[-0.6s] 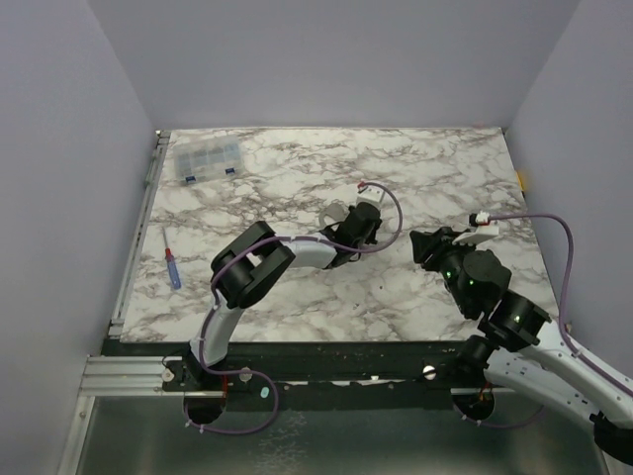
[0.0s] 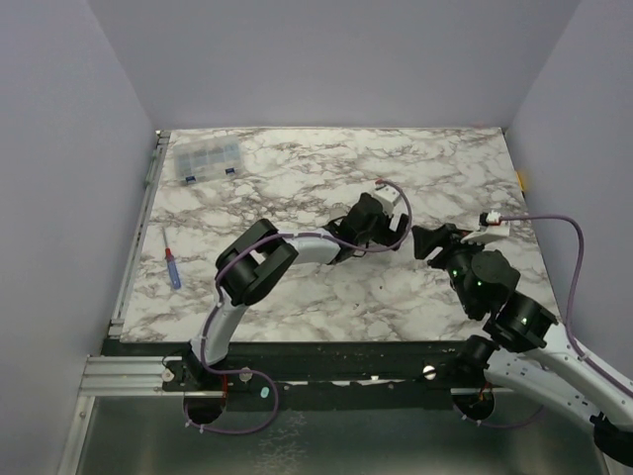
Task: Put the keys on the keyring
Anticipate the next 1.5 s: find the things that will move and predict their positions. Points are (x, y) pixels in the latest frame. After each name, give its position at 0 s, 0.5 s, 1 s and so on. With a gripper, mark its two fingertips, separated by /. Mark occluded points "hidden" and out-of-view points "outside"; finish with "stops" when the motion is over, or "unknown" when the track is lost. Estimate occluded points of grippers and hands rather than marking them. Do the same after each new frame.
robot's left gripper: (378, 216)/(404, 231) (338, 180)/(371, 190) (235, 177)/(275, 176) (206, 193)/(244, 188)
robot's right gripper: (415, 225)/(437, 228) (416, 209)/(452, 215) (403, 197)/(441, 200) (392, 200)/(428, 199)

